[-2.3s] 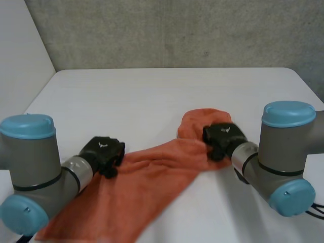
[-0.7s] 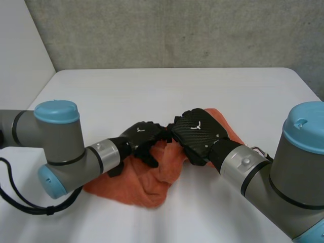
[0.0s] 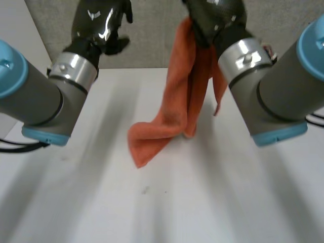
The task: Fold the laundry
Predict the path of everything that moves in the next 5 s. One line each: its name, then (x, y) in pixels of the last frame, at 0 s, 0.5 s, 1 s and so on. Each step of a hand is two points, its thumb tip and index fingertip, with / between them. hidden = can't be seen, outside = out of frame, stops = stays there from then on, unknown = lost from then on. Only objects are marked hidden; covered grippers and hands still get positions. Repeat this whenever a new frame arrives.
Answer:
orange towel: (183, 91) (175, 127) (175, 95) (166, 114) (158, 132) (154, 140) (154, 141) (154, 139) (145, 133) (127, 121) (133, 111)
left robot hand: (127, 41)/(130, 22) (156, 135)/(164, 97) (140, 74)/(143, 60) (128, 97)/(135, 76) (116, 119)/(127, 93) (99, 141)/(109, 117) (92, 156)/(101, 138) (88, 143)/(94, 130) (80, 111)/(83, 100) (73, 71)/(72, 59) (58, 44)/(56, 30)
right robot hand: (198, 36)/(189, 16) (181, 115)/(164, 94) (205, 76)/(196, 58) (203, 112)/(195, 97) (201, 148)/(193, 136) (201, 165)/(192, 153) (201, 167)/(193, 155) (205, 165)/(194, 142) (213, 164)/(199, 131) (222, 164)/(210, 136) (230, 128)/(226, 114)

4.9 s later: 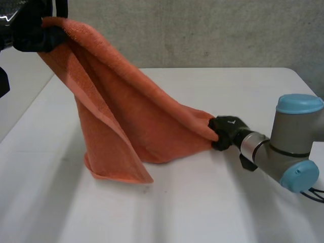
orange towel: (127, 111) (154, 129) (163, 57) (173, 77) (181, 127) (182, 128) (182, 131) (180, 138) (181, 140) (182, 135) (181, 134)
left robot hand: (64, 34)/(62, 20) (55, 99)/(54, 89) (45, 28)/(44, 25) (62, 59)/(62, 54) (81, 117)/(81, 107) (79, 116)/(79, 106) (75, 126)/(75, 116) (65, 147)/(66, 136) (67, 145)/(70, 135) (88, 124)/(95, 102) (94, 127)/(107, 89)
right robot hand: (214, 145)/(212, 131) (277, 120)/(262, 104) (288, 37)/(281, 30) (267, 83)/(258, 66) (250, 161)/(243, 133) (262, 162)/(260, 140) (268, 165)/(263, 149) (294, 160)/(285, 148) (296, 142)/(287, 131) (276, 119)/(268, 100) (275, 129)/(266, 99)

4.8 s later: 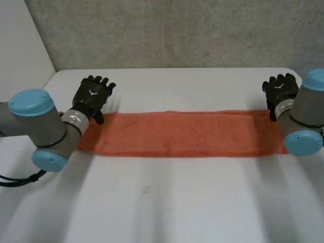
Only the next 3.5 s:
orange towel: (181, 134) (181, 134) (180, 134) (188, 134) (194, 137) (178, 140) (163, 144) (162, 143)
left robot hand: (101, 123)/(114, 85) (84, 135)/(96, 95) (74, 144)/(87, 104) (76, 147)/(89, 106) (79, 147)/(93, 106) (87, 147)/(103, 106) (96, 147)/(113, 106) (100, 158)/(118, 115)
right robot hand: (273, 119)/(264, 87) (279, 144)/(269, 116) (282, 156)/(274, 136) (295, 145)/(291, 132) (300, 141)/(296, 125) (263, 153)/(254, 128) (226, 166)/(212, 130) (220, 158)/(212, 134)

